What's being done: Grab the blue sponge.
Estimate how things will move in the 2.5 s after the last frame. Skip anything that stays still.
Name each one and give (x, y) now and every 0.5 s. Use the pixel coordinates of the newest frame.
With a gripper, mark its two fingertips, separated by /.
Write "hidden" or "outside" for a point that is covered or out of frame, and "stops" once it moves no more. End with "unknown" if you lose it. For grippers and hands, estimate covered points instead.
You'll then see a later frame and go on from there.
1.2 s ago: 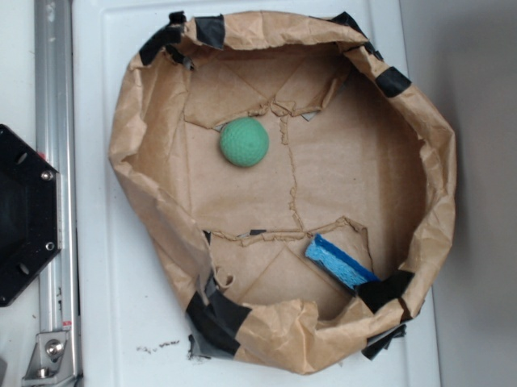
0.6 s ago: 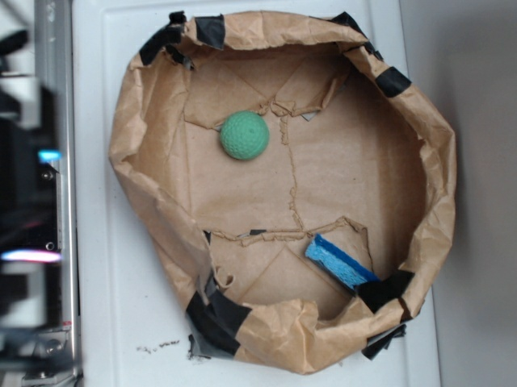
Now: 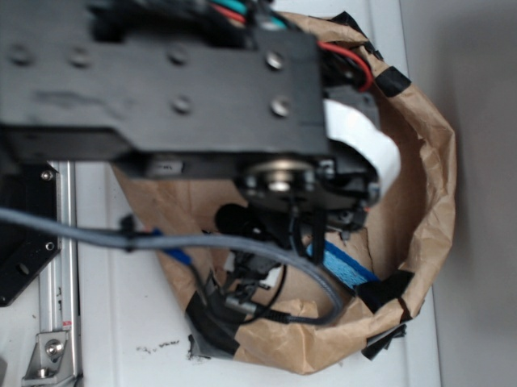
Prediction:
black robot gripper: (263, 218)/(325, 145) (291, 243)/(349, 184) (315, 268)/(350, 231) (318, 259)/(335, 238) (307, 244)/(323, 224) (273, 181)/(281, 158)

